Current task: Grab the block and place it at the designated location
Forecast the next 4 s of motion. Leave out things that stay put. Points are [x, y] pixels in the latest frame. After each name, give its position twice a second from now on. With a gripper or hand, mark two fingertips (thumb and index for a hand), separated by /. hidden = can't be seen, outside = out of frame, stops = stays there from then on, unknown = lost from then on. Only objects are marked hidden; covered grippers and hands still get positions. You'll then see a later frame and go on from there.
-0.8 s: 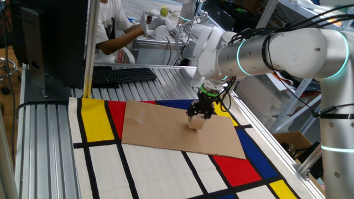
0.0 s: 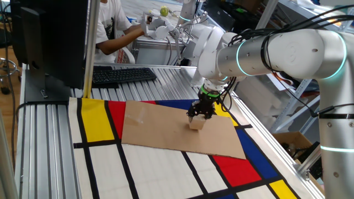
human hand on the left: [144, 24]/[149, 24] [144, 24]/[149, 24] [144, 25]/[149, 24] [144, 25]/[149, 25] [144, 25]/[149, 25] [145, 23]/[149, 23] [145, 19]/[149, 19] [147, 19]/[151, 19] [153, 28]/[160, 33]
gripper: [190, 121]/[201, 122] [190, 123]/[201, 124] [190, 123]/[201, 125] [190, 124]/[201, 125] [189, 123]/[201, 125] [186, 121]/[204, 123] [188, 113]/[206, 115] [188, 108]/[206, 110] [191, 111]/[201, 112]

